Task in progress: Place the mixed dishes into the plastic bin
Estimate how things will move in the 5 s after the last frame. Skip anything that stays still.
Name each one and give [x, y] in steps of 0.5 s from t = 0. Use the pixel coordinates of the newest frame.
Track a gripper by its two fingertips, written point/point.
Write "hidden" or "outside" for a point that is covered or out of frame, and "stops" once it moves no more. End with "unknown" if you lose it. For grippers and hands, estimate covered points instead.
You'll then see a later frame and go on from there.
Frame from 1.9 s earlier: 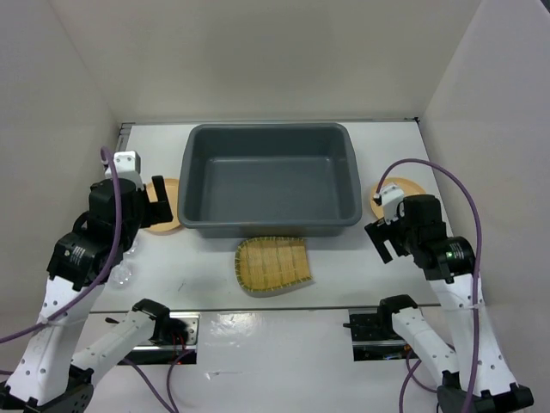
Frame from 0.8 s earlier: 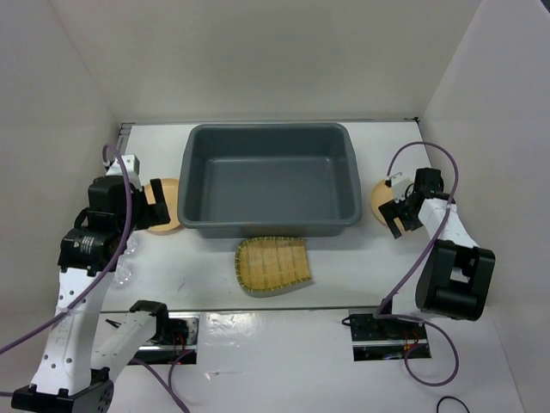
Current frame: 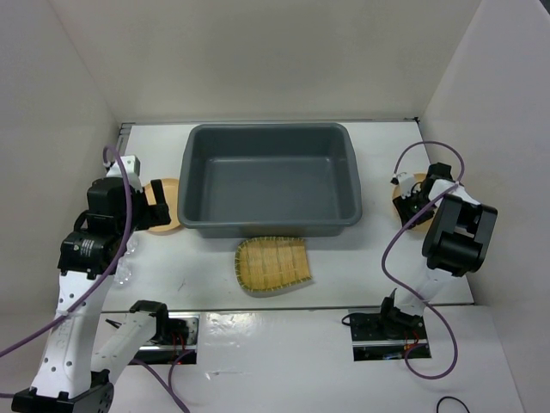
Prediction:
tan round plate: [422, 202] [415, 148] [402, 119] [356, 154] [314, 186] [310, 194] [325, 191] [345, 187] [350, 186] stops
tan round plate: [163, 206] [163, 206] [163, 206] [163, 206] [163, 206] [163, 206] [163, 206] [163, 206] [163, 206] [165, 219] [164, 176]
grey plastic bin: [270, 179] [270, 179] [270, 179] [272, 179] [274, 179] [274, 179] [293, 178] [314, 175] [320, 174] stops
robot's left gripper: [131, 210]/[166, 206] [131, 211]/[166, 206] [128, 212]/[163, 208] [127, 213]/[163, 208] [129, 212]/[165, 207] [147, 207]/[178, 199] [145, 200]/[174, 190] [154, 198]/[181, 188] [179, 204]/[205, 197] [190, 218]/[199, 216] [185, 166]/[185, 166]
robot's right gripper: [404, 228]/[412, 224] [412, 175]/[412, 175] [376, 129]/[376, 129] [304, 197]/[304, 197] [304, 206]/[310, 195] [324, 181]/[341, 164] [349, 172]/[354, 168] [361, 156]/[368, 153] [364, 181]/[373, 176] [380, 186]/[392, 182] [381, 196]/[393, 194]

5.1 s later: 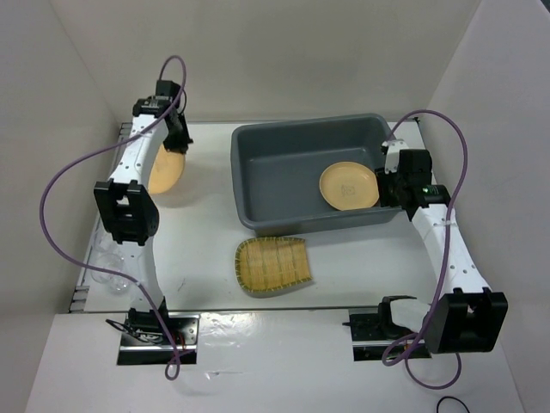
tan round plate: [350, 186] [350, 186] [350, 186] [350, 186] [349, 187] [333, 186] stops
tan round plate: [164, 166] [218, 107] [308, 149] [327, 167] [328, 174] [329, 183] stops
grey plastic bin: [320, 174] [320, 174] [320, 174] [320, 174] [313, 173] [297, 170] [293, 169] stops
woven bamboo tray: [272, 264] [272, 264] [272, 264] [272, 264] [272, 264] [272, 264] [272, 264] [272, 264] [272, 264] [272, 264] [292, 270]
robot's left gripper: [184, 153]/[184, 153] [247, 96]/[247, 96] [327, 156]/[327, 156] [348, 173]/[348, 173] [348, 189]/[348, 189] [346, 189]/[354, 196] [308, 171]/[333, 184] [249, 162]/[284, 156] [231, 248]/[260, 237] [237, 281]/[264, 272] [252, 281]/[262, 279]
robot's right gripper: [382, 196]/[394, 193] [406, 198]/[419, 197] [431, 195]/[437, 195] [452, 210]/[452, 210] [431, 217]/[431, 217] [401, 214]/[401, 214] [410, 219]/[410, 219] [414, 221]/[414, 221] [409, 223]/[409, 223] stops

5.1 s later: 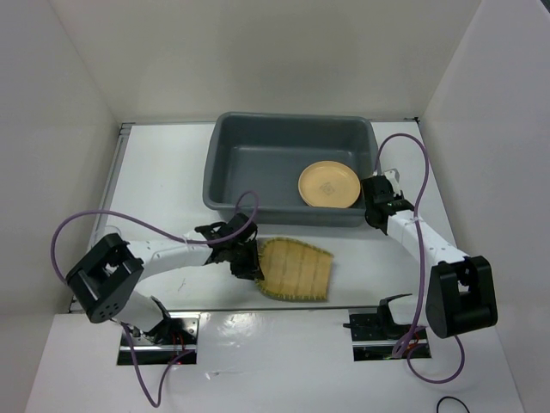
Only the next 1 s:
woven bamboo tray: [294, 270] [316, 265] [337, 248]
robot's left gripper: [258, 279]/[262, 278] [278, 274]/[278, 274] [314, 244]/[314, 244]
robot's right gripper: [407, 222]/[407, 222] [416, 216]/[416, 216] [422, 214]/[422, 214]

